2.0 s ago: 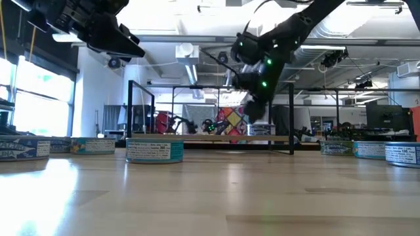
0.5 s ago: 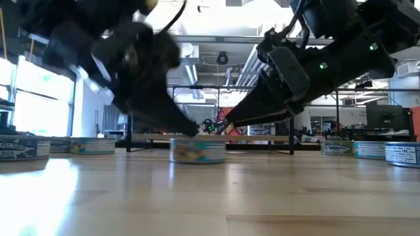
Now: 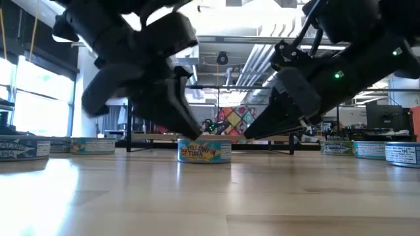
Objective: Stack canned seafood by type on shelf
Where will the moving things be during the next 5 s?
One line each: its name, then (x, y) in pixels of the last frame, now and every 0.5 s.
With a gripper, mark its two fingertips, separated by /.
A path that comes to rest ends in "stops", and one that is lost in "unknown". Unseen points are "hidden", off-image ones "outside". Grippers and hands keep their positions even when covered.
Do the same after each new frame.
teal yellowfin tuna can: (205, 151) (205, 151) (205, 151) (208, 148) (211, 144) (214, 140) (215, 138) (214, 124) (217, 108) (215, 117) (214, 124)
robot's left gripper: (199, 137)/(197, 139) (213, 123)/(211, 127) (187, 144)/(174, 160) (207, 155)/(206, 156) (207, 123)/(207, 123) (210, 119)/(210, 119) (220, 109)/(220, 109) (205, 94)/(205, 94) (161, 68)/(161, 68) (130, 96)/(130, 96) (117, 103)/(117, 103)
robot's right gripper: (246, 135)/(254, 136) (247, 135)/(255, 136) (247, 135)/(254, 137) (248, 131)/(255, 133) (272, 91)/(268, 96) (245, 130)/(237, 113) (225, 150)/(220, 129) (224, 138)/(223, 128) (218, 81)/(219, 76) (214, 116)/(215, 113) (212, 122)/(214, 117)

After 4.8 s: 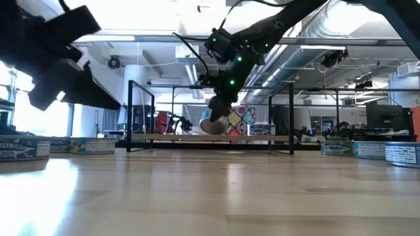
robot's left gripper: (119, 106)/(119, 106) (118, 100)/(118, 100) (120, 98)/(120, 98) (120, 98)/(120, 98) (121, 97)/(121, 97) (121, 97)/(121, 97) (121, 97)/(121, 97) (121, 97)/(121, 97) (119, 92)/(119, 92) (120, 46)/(120, 46) (106, 27)/(106, 27)
robot's right gripper: (213, 121)/(215, 117) (210, 128)/(215, 122) (213, 124)/(218, 121) (209, 109)/(215, 106) (231, 117)/(234, 116) (235, 124)/(237, 124) (224, 126)/(226, 126) (198, 111)/(199, 111) (187, 85)/(187, 85) (265, 55)/(265, 55) (252, 69)/(252, 69)

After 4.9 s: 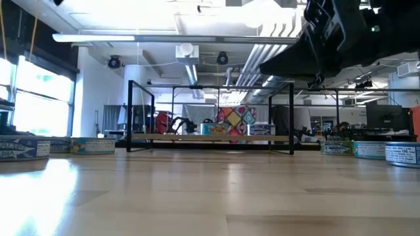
blue-grey tuna can: (52, 145) (52, 145) (52, 145) (52, 145) (52, 145) (52, 138) (105, 117) (149, 107) (161, 117) (170, 126) (169, 126)
teal yellowfin tuna can: (93, 146) (93, 146) (93, 146) (93, 146) (93, 146) (99, 146) (105, 146) stops
robot's left gripper: outside (78, 79)/(78, 79) (70, 99)/(74, 103) (61, 123)/(61, 130) (49, 140)/(46, 146) (43, 126)/(43, 126) (80, 96)/(80, 96) (175, 69)/(175, 69) (182, 102)/(182, 102) (169, 118)/(169, 118) (168, 118)/(168, 118)
robot's right gripper: (260, 70)/(260, 70) (230, 74)/(230, 74) (223, 81)/(223, 81) (228, 82)/(228, 82) (228, 83)/(228, 83) (227, 83)/(227, 83) (228, 84)/(228, 84) (228, 84)/(228, 84) (228, 86)/(228, 86) (229, 90)/(229, 90) (229, 90)/(229, 90)

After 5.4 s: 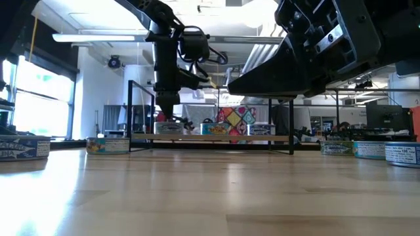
robot's left gripper: (168, 115)/(168, 118) (188, 85)/(189, 87) (227, 88)/(228, 88) (214, 98)/(216, 98) (202, 87)/(203, 88) (199, 82)/(201, 82) (194, 43)/(195, 41) (146, 25)/(146, 24) (131, 11)/(131, 10) outside outside
robot's right gripper: (229, 91)/(229, 91) (256, 84)/(256, 84) (302, 97)/(302, 97) (256, 89)/(256, 89) (250, 88)/(250, 88) (250, 92)/(253, 92) (252, 94)/(253, 95) (258, 78)/(258, 81) (260, 78)/(258, 80) (236, 73)/(234, 79) (219, 77)/(216, 88)

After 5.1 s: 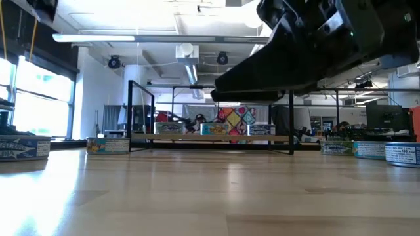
robot's left gripper: outside outside outside (186, 23)/(186, 23) (179, 94)/(179, 94) (173, 126)/(173, 126) (173, 125)/(173, 125) (186, 92)/(186, 92) (213, 53)/(213, 53) outside outside
robot's right gripper: (216, 87)/(213, 97) (222, 57)/(220, 74) (214, 27)/(214, 49) (216, 34)/(215, 54) (211, 45)/(213, 63) (214, 54)/(216, 70) (215, 57)/(217, 73) (234, 34)/(234, 51) (308, 30)/(305, 40) (288, 53)/(289, 59) (299, 64)/(294, 74)

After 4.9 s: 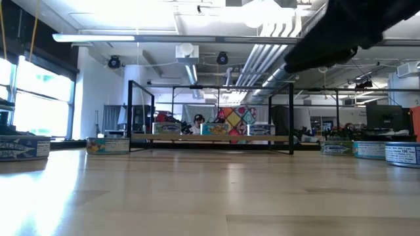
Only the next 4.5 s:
robot's left gripper: outside outside outside outside outside outside (44, 94)/(44, 94) (99, 81)/(103, 84) (111, 95)/(117, 101) (105, 117)/(111, 119)
robot's right gripper: (287, 61)/(287, 69) (303, 7)/(288, 37) (269, 21)/(264, 44) (274, 38)/(265, 63) outside/(296, 6) (274, 4)/(270, 29) outside/(273, 26) stops

